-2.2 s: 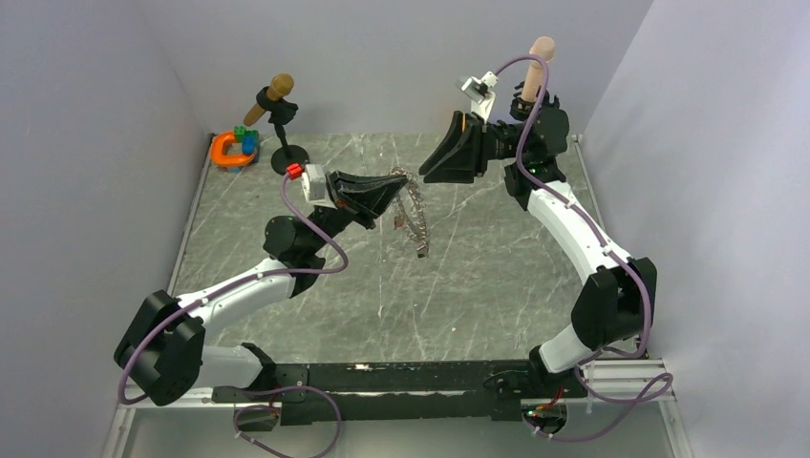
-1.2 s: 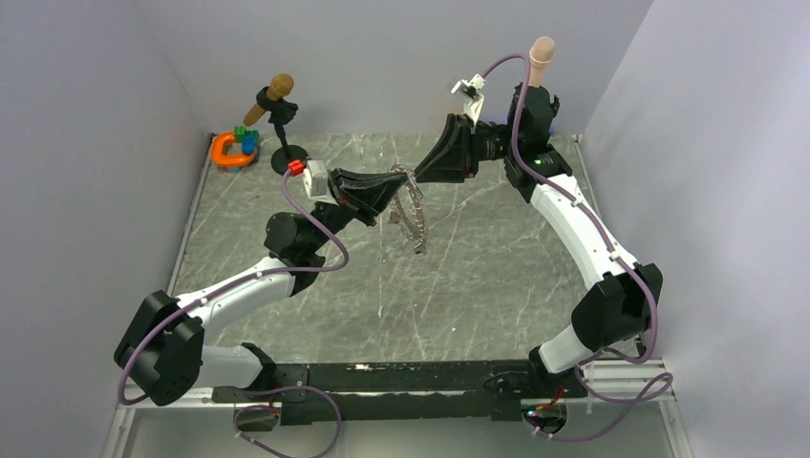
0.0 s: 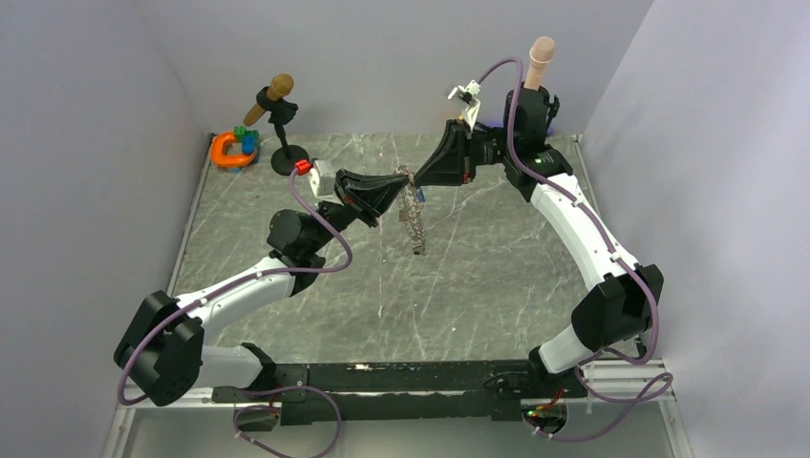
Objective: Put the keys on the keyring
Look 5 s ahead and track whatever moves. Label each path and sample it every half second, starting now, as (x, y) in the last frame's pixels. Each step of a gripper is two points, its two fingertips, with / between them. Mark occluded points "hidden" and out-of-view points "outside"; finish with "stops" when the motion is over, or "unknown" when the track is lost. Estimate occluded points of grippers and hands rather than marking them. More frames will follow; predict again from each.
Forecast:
large metal keyring with tagged keys: (411, 210) (408, 211) (408, 210) (408, 213) (408, 218) (408, 219) (407, 224) (408, 231) (407, 237) (409, 243) (413, 244)
robot's left gripper: (408, 177)/(408, 177) (406, 176)/(406, 176) (406, 174)/(406, 174) (405, 173)/(405, 173) (409, 179)/(409, 179) (410, 180)/(410, 180) (403, 182)/(403, 182) (397, 174)/(401, 189) (404, 191)/(407, 212) (410, 205)/(412, 220) (414, 209)/(415, 218)
robot's right gripper: (414, 180)/(413, 178) (414, 179)/(414, 179) (411, 182)/(411, 182) (414, 184)/(413, 176) (413, 185)/(412, 176) (411, 183)/(411, 183) (414, 189)/(414, 189) (415, 196)/(415, 196) (414, 208)/(414, 208) stops

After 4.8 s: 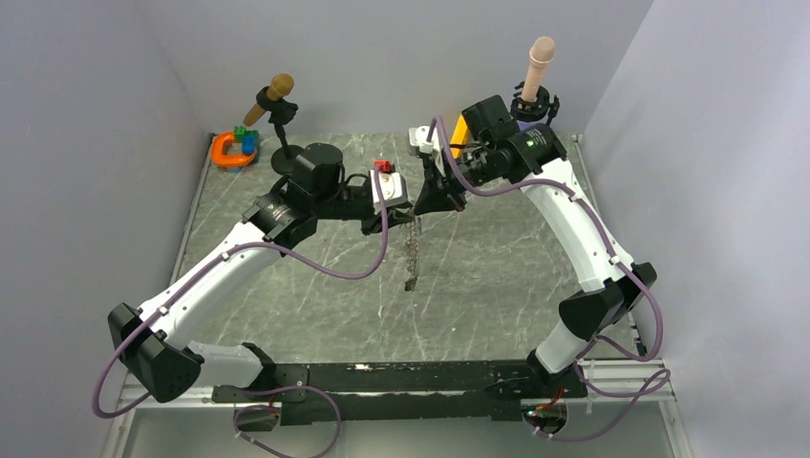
large metal keyring with tagged keys: (411, 247) (414, 242) (411, 243) (408, 243) (409, 232) (410, 222) (412, 218) (412, 220) (410, 219) (409, 224) (405, 228)
robot's left gripper: (412, 207)/(413, 218) (414, 212)/(414, 212) (411, 215)/(411, 215) (407, 209)/(407, 209) (410, 191)/(410, 191) (409, 191)/(409, 191) (410, 189)/(410, 189) (410, 189)/(410, 189) (410, 187)/(410, 187) (408, 188)/(408, 188) (403, 195)/(403, 195)
robot's right gripper: (414, 211)/(414, 211) (414, 213)/(414, 213) (415, 218)/(413, 203) (426, 214)/(424, 197) (424, 195)/(423, 181) (422, 186)/(422, 177) (417, 189)/(417, 185) (417, 188)/(417, 188) (418, 192)/(418, 192) (417, 193)/(417, 193) (415, 199)/(415, 199)

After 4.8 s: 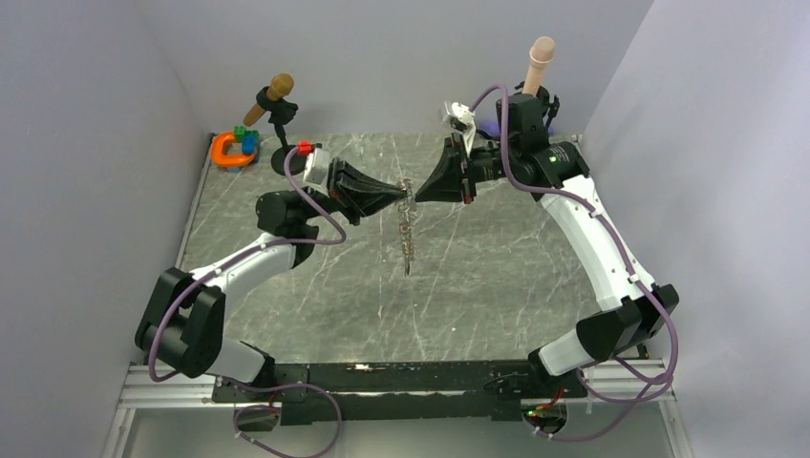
robot's left gripper: (405, 192)/(405, 192) (402, 202)/(402, 202) (404, 203)/(404, 203) (403, 204)/(403, 204) (400, 193)/(400, 193) (427, 188)/(427, 188) (369, 205)/(374, 206) (311, 174)/(343, 184) (276, 212)/(313, 228) (276, 218)/(312, 233) (278, 225)/(314, 238)
robot's right gripper: (416, 197)/(416, 197) (414, 206)/(414, 206) (411, 207)/(411, 207) (414, 212)/(412, 202) (454, 215)/(457, 199) (468, 228)/(474, 209) (470, 228)/(477, 209) (476, 231)/(492, 203) (503, 198)/(538, 190) (515, 191)/(553, 187) (517, 190)/(553, 187)

